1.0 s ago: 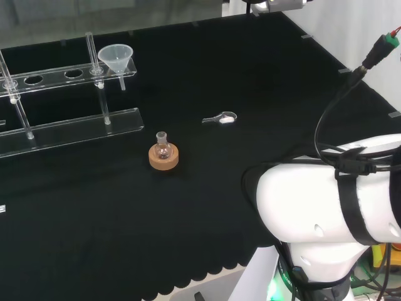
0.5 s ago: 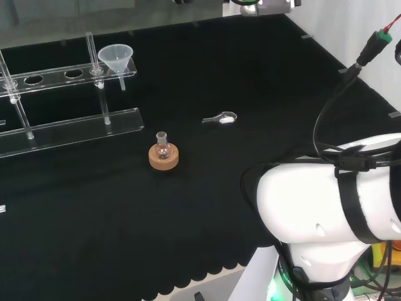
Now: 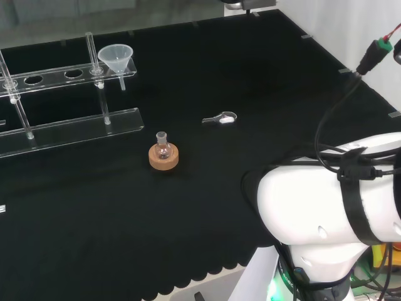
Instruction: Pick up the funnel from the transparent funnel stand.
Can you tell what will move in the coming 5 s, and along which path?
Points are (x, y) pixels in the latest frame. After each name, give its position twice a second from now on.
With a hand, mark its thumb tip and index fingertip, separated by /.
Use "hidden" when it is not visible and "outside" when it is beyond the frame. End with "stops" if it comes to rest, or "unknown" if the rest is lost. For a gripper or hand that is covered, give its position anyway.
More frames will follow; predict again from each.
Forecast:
five-fingered robot hand: outside outside (94, 4)/(119, 0) (91, 12)/(116, 0) (87, 26)/(113, 3) (89, 41)/(116, 18) (91, 53)/(118, 30) (92, 59)/(118, 38) (97, 63)/(121, 44) (101, 68)/(125, 51) (103, 71)/(126, 57)

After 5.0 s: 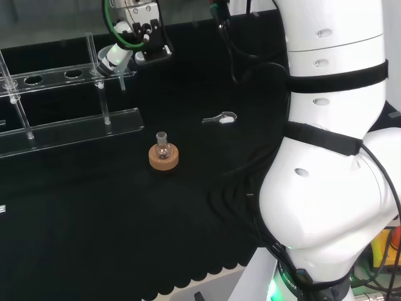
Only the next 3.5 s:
translucent plastic funnel: (117, 60) (117, 61) (117, 61) (117, 60) (117, 58) (114, 50) (116, 38) (119, 24)
five-fingered robot hand: (103, 71)/(126, 56) (105, 71)/(126, 59) (107, 71)/(125, 59) (109, 70)/(125, 59) (111, 70)/(125, 59) (108, 66)/(121, 53) (112, 57)/(123, 42) (117, 44)/(127, 29)

